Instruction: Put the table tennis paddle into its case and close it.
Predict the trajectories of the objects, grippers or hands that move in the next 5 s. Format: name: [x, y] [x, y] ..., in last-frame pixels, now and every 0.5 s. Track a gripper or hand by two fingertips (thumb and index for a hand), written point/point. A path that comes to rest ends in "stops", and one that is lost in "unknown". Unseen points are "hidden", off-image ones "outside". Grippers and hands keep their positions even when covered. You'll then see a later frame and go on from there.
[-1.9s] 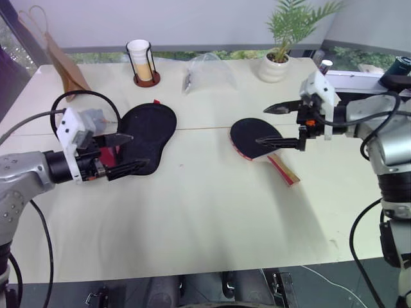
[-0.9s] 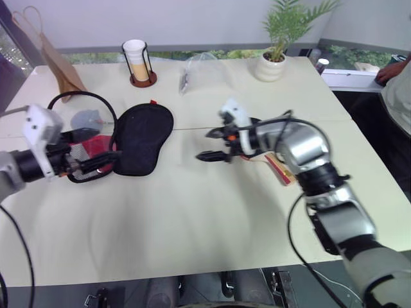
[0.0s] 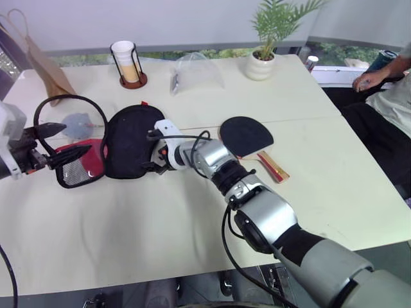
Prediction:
table tennis paddle: [250, 144] [250, 144] [250, 144] [250, 144] [256, 145] [259, 146] [259, 146] [259, 146] [256, 144] [242, 134] [229, 125]
black and red paddle case: [101, 141] [100, 141] [99, 146] [101, 161] [135, 174] [163, 176] [165, 176] stops
blue plush zipper charm: [77, 126] [76, 126] [78, 127] [76, 128] [101, 137] [128, 139] stops
left gripper: [67, 126]/[92, 147] [59, 131]/[86, 151] [52, 135]/[81, 155] [66, 132]/[92, 153] [88, 132]/[110, 152] [98, 135]/[119, 156] [105, 136]/[125, 156] [112, 136]/[131, 157] [119, 134]/[137, 155] [130, 132]/[146, 153] [140, 130]/[156, 151]
right gripper: [145, 145]/[140, 165] [145, 151]/[144, 165] [145, 158]/[146, 163] [156, 169]/[155, 174] [200, 175]/[199, 178] [227, 176]/[225, 180] [250, 168]/[242, 176] [273, 159]/[259, 171] [284, 158]/[267, 170] [267, 153]/[256, 162] [251, 149]/[245, 154]
human hand: [367, 87]/[357, 91] [369, 114]/[362, 118] [393, 123]/[383, 126] [353, 115]/[342, 116] [356, 112]/[345, 113] [366, 117]/[354, 118] stops

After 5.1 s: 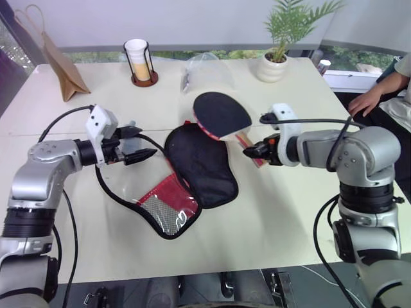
table tennis paddle: [226, 123] [214, 136] [205, 149] [203, 154] stops
black and red paddle case: [168, 177] [168, 177] [168, 177] [168, 177] [168, 177] [168, 177] [168, 177] [168, 177] [170, 176] [173, 174] [195, 164]
left gripper: [143, 130]/[157, 151] [144, 131]/[159, 151] [145, 133]/[160, 154] [141, 134]/[155, 156] [131, 136]/[145, 159] [131, 135]/[145, 158] [132, 137]/[145, 160] [103, 144]/[117, 167] [88, 154]/[102, 178] [133, 146]/[145, 170] [173, 145]/[182, 165]
right gripper: [247, 148]/[243, 152] [232, 155]/[224, 162] [219, 161]/[207, 171] [226, 157]/[212, 175] [235, 160]/[230, 188] [243, 159]/[236, 187] [240, 161]/[234, 189] [245, 152]/[238, 180] [248, 138]/[240, 166] [251, 136]/[242, 165] [261, 123]/[248, 151]

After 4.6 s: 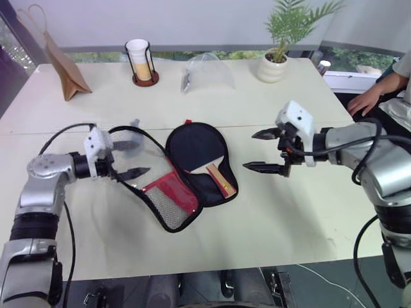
table tennis paddle: [200, 156] [200, 156] [200, 156] [200, 156] [200, 156] [199, 157] [187, 162] [193, 173] [207, 180] [221, 186] [222, 187]
black and red paddle case: [173, 173] [198, 163] [202, 162] [202, 162] [201, 162] [198, 163] [190, 167] [196, 180] [208, 189] [220, 197] [221, 198]
blue plush zipper charm: [132, 140] [132, 140] [132, 140] [132, 140] [132, 140] [132, 140] [134, 145] [139, 158] [146, 161] [154, 164] [153, 164]
left gripper: [139, 144]/[151, 169] [178, 145]/[187, 164] [184, 136]/[191, 158] [165, 127]/[176, 150] [151, 130]/[166, 153] [148, 133]/[163, 155] [146, 131]/[162, 154] [146, 131]/[161, 154] [149, 133]/[164, 156] [152, 135]/[166, 158] [152, 141]/[164, 166]
right gripper: [251, 136]/[243, 165] [262, 121]/[249, 149] [256, 129]/[242, 153] [239, 156]/[224, 173] [231, 171]/[217, 185] [229, 172]/[217, 185] [215, 184]/[211, 191] [221, 199]/[218, 205] [228, 211]/[225, 216] [235, 223]/[231, 228] [288, 180]/[270, 195]
human hand: [363, 116]/[351, 116] [363, 116]/[351, 116] [363, 116]/[351, 117] [364, 117]/[352, 118] [364, 118]/[352, 118] [362, 117]/[350, 118] [361, 118]/[349, 120] [365, 121]/[353, 121] [367, 121]/[355, 121] stops

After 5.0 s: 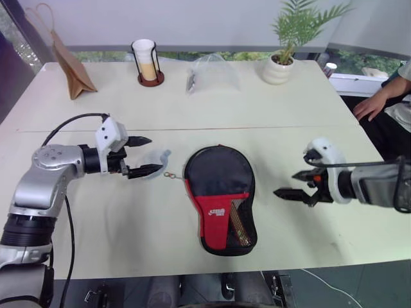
blue plush zipper charm: [153, 164] [150, 164] [150, 164] [150, 163] [152, 153] [168, 137] [188, 123] [221, 118] [251, 122] [265, 142] [254, 129]
left gripper: [152, 141]/[164, 166] [145, 139]/[156, 166] [142, 146]/[152, 172] [148, 153]/[155, 177] [150, 159]/[153, 164] [167, 141]/[170, 145] [187, 125]/[189, 129] [220, 121]/[223, 125] [246, 118]/[250, 125] [236, 111]/[250, 131] [196, 110]/[207, 130]
right gripper: [292, 176]/[273, 193] [225, 151]/[219, 177] [205, 161]/[200, 185] [205, 162]/[199, 186] [205, 162]/[199, 186] [207, 165]/[200, 189] [207, 167]/[200, 192] [207, 167]/[198, 191] [206, 168]/[197, 191] [207, 168]/[197, 191] [211, 167]/[202, 191]
human hand: [369, 121]/[357, 121] [365, 117]/[354, 117] [364, 117]/[352, 118] [363, 119]/[351, 119] [363, 119]/[351, 119] [362, 119]/[351, 119] [361, 119]/[350, 119] [360, 120]/[348, 120] [360, 120]/[348, 120] [360, 120]/[349, 120] [364, 122]/[353, 121]

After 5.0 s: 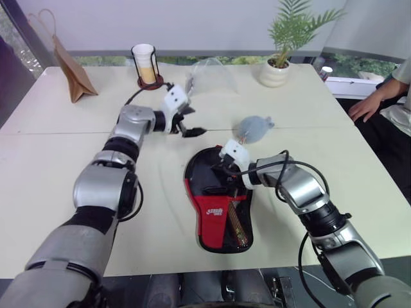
blue plush zipper charm: [254, 129] [255, 128] [254, 126] [254, 128] [252, 128] [258, 130] [265, 135] [270, 141] [272, 152] [274, 163] [276, 175]
left gripper: [196, 110]/[207, 130] [216, 146]/[215, 171] [225, 161]/[226, 185] [226, 162]/[226, 187] [226, 162]/[226, 187] [226, 163]/[227, 188] [227, 164]/[229, 189] stops
right gripper: [211, 167]/[202, 191] [250, 123]/[235, 144] [260, 110]/[246, 128] [256, 119]/[249, 141] [251, 122]/[245, 137] [256, 130]/[254, 135] [262, 133]/[261, 138] [266, 139]/[266, 144] [269, 150]/[268, 154] [271, 161]/[270, 164] [275, 173]/[274, 176]
human hand: [364, 122]/[353, 121] [370, 117]/[358, 116] [366, 114]/[354, 114] [365, 116]/[353, 116] [365, 116]/[353, 117] [368, 120]/[356, 120] [371, 124]/[359, 124] [373, 127]/[361, 127] [372, 125]/[360, 126] stops

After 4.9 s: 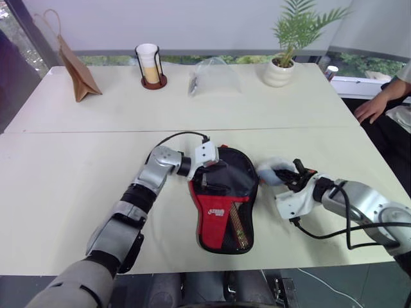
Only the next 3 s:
blue plush zipper charm: [276, 171] [276, 191] [277, 211] [280, 229] [287, 244] [290, 243] [286, 223]
right gripper: [275, 169]/[274, 172] [277, 188]/[276, 191] [279, 208]/[278, 211] [283, 226]/[283, 229] [290, 241]/[290, 245] [293, 237]/[296, 247] [288, 200]/[304, 235]

